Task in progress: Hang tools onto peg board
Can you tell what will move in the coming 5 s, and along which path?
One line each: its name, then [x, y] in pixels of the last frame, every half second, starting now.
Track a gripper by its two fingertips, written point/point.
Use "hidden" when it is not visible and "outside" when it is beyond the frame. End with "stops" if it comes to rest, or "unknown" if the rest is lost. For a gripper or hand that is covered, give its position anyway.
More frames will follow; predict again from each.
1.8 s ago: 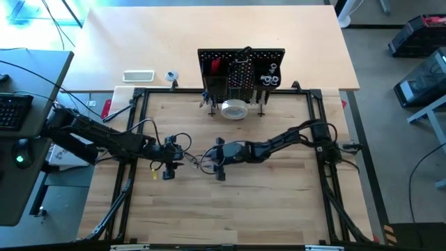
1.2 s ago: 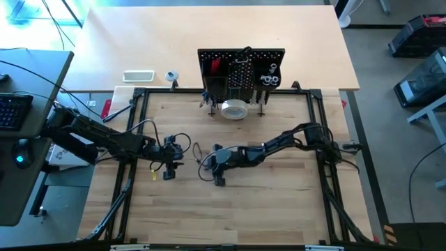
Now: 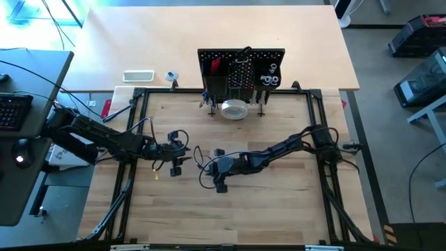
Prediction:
clear safety glasses: [203, 159] [206, 163] [211, 164] [216, 161] [219, 159] [220, 158] [220, 158] [221, 153] [221, 140] [218, 117] [216, 111]
robot's left gripper: [191, 151]/[191, 157] [193, 150]/[194, 156] [197, 150]/[197, 156] [198, 144]/[198, 152] [196, 143]/[196, 151] [196, 143]/[196, 151] [196, 143]/[196, 151] [193, 136]/[193, 145] [191, 120]/[192, 128] [200, 98]/[199, 107] [204, 89]/[198, 96]
robot's right gripper: [205, 174]/[205, 173] [209, 179]/[209, 179] [213, 179]/[213, 178] [221, 174]/[221, 174] [222, 173]/[222, 172] [222, 173]/[222, 172] [222, 173]/[222, 172] [221, 168]/[221, 168] [221, 156]/[221, 155] [220, 131]/[220, 131] [217, 124]/[217, 124]

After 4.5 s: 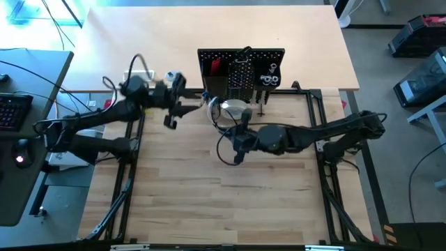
clear safety glasses: [218, 117] [216, 111] [215, 104] [214, 101] [213, 102] [208, 100] [204, 100] [204, 109] [210, 122] [216, 124] [219, 121]
robot's left gripper: [200, 98]/[199, 107] [204, 89]/[198, 96] [207, 89]/[201, 95] [209, 93]/[202, 99] [205, 106]/[203, 107] [199, 109]/[199, 109] [189, 92]/[189, 92] [181, 113]/[181, 113] [191, 127]/[191, 127] [201, 126]/[201, 126] [204, 122]/[204, 122]
robot's right gripper: [220, 131]/[220, 131] [217, 124]/[217, 124] [218, 111]/[218, 111] [218, 107]/[218, 107] [218, 111]/[218, 110] [223, 107]/[223, 102] [230, 103]/[232, 95] [238, 97]/[243, 87] [233, 103]/[234, 102] [228, 113]/[228, 113] [227, 116]/[227, 116]

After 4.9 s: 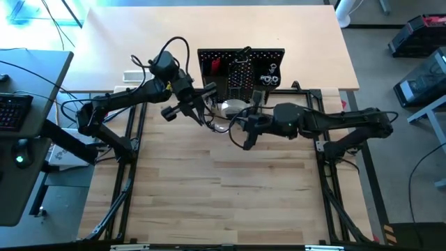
clear safety glasses: [219, 123] [220, 110] [220, 87] [221, 64] [219, 51] [215, 55] [214, 57] stops
robot's left gripper: [204, 122]/[204, 122] [203, 114]/[203, 114] [211, 64]/[211, 64] [213, 43]/[213, 43] [215, 49]/[215, 49] [211, 52]/[211, 52] [214, 58]/[214, 58] [217, 58]/[216, 59] [218, 53]/[216, 60] [211, 49]/[210, 58] [209, 51]/[208, 61]
robot's right gripper: [226, 118]/[226, 118] [243, 100]/[243, 100] [254, 99]/[254, 99] [254, 105]/[254, 105] [254, 108]/[254, 108] stops

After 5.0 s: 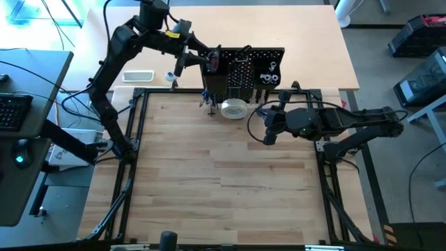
robot's left gripper: [209, 51]/[208, 61] [193, 50]/[194, 60] [183, 57]/[184, 66] [183, 74]/[184, 82] [175, 79]/[175, 88] [176, 94]/[176, 103] [183, 106]/[181, 115] [188, 119]/[185, 128] [190, 125]/[186, 134] [191, 130]/[187, 139] [182, 133]/[180, 142]
robot's right gripper: [255, 110]/[255, 110] [259, 111]/[259, 111] [276, 104]/[276, 104] [283, 109]/[283, 109] [288, 111]/[288, 111] [293, 113]/[293, 113] [292, 124]/[292, 124] [284, 131]/[284, 131] [283, 133]/[283, 133] [283, 138]/[283, 138] [292, 135]/[292, 135]

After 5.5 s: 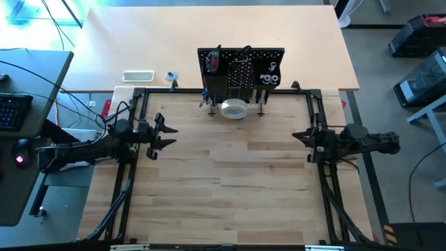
robot's right gripper: [292, 135]/[292, 135] [290, 132]/[290, 132] [284, 133]/[284, 133] [282, 129]/[282, 129] stops

